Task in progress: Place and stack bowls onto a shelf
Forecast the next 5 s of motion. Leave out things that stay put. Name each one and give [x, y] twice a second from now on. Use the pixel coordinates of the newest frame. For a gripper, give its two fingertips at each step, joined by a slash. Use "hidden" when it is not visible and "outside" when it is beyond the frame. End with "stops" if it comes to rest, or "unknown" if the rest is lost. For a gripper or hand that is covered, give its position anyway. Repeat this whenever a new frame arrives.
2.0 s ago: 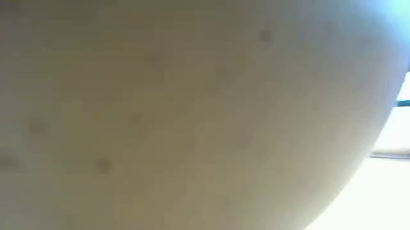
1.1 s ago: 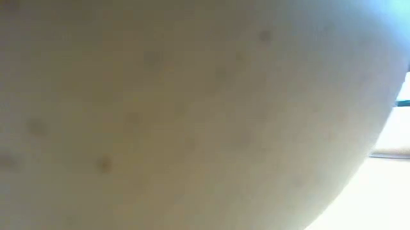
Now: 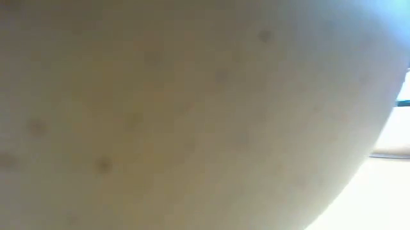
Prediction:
white bowl: [396, 131] [396, 131] [396, 131] [396, 131] [396, 131] [396, 131] [396, 131] [396, 131] [396, 131] [386, 128] hidden
robot's right gripper: [307, 62]/[309, 66] [312, 44]/[315, 46] [315, 31]/[317, 31] [343, 53]/[343, 56] [364, 70]/[363, 72] [370, 102]/[367, 104] [367, 109]/[364, 110] [370, 120]/[368, 120] [372, 130]/[370, 130] [362, 126]/[362, 126] [295, 70]/[295, 70]

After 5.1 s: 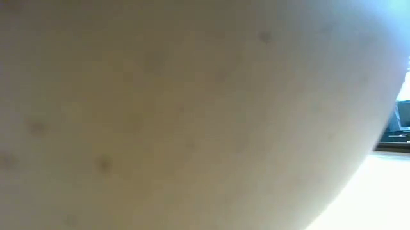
robot's left gripper: [99, 53]/[98, 51] [99, 53]/[98, 51] [99, 53]/[98, 51] [99, 53]/[98, 51] [99, 53]/[98, 51] [99, 53]/[98, 51] [99, 53]/[98, 51] [100, 47]/[100, 43] [97, 8]/[96, 4] outside [135, 8]/[132, 5]
robot's right gripper: [288, 59]/[288, 59] [244, 28]/[244, 28] [241, 56]/[241, 56] [253, 75]/[253, 75] [254, 78]/[254, 78] [252, 78]/[252, 78] [253, 78]/[254, 77] [255, 56]/[255, 56] [262, 22]/[263, 22] [272, 2]/[273, 3] outside

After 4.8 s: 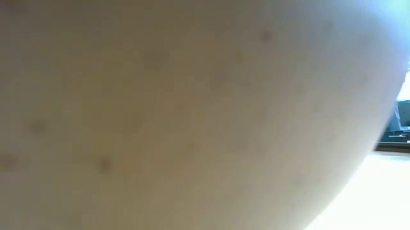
robot's left gripper: outside [150, 3]/[146, 0] [165, 30]/[159, 29] [174, 70]/[168, 70] [175, 79]/[169, 79] [184, 95]/[178, 95] [198, 106]/[192, 107] [197, 98]/[197, 98] [193, 25]/[193, 25] outside outside

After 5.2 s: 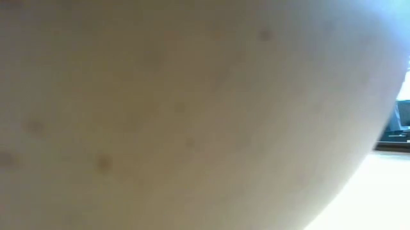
robot's left gripper: outside [239, 11]/[239, 11] [240, 31]/[240, 31] [241, 42]/[241, 42] [240, 44]/[240, 43] [240, 44]/[241, 43] [241, 43]/[242, 42] [241, 43]/[241, 43] [238, 43]/[239, 42] [236, 40]/[237, 39] [231, 48]/[232, 47]

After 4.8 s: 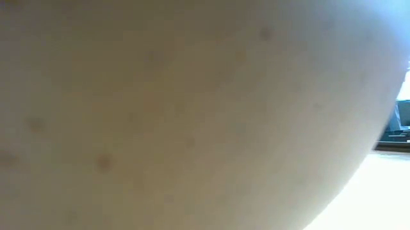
robot's left gripper: [230, 47]/[231, 47] [230, 47]/[231, 47] [227, 49]/[227, 49] [234, 44]/[234, 44] [232, 45]/[232, 45] [229, 47]/[229, 47] [227, 36]/[228, 35] [226, 38]/[226, 37] [228, 34]/[228, 34] [215, 9]/[216, 9] [193, 12]/[194, 11]
robot's right gripper: outside outside outside outside outside outside outside outside outside outside [245, 14]/[246, 15]

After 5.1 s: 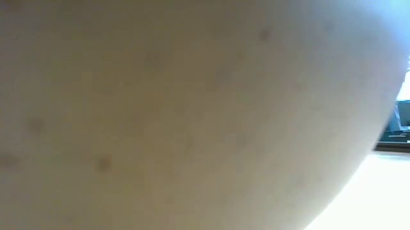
robot's left gripper: [188, 13]/[189, 13] [180, 16]/[181, 15] [177, 17]/[178, 17] [176, 18]/[177, 18] [174, 22]/[175, 22] [187, 51]/[188, 51] [193, 73]/[193, 73] [211, 65]/[211, 65] [200, 49]/[200, 48] [177, 7]/[174, 2] outside
robot's right gripper: [241, 18]/[242, 19] [227, 36]/[227, 37] [223, 47]/[223, 48] [222, 57]/[222, 57] [235, 14]/[236, 15] outside outside outside outside [289, 4]/[289, 4] outside

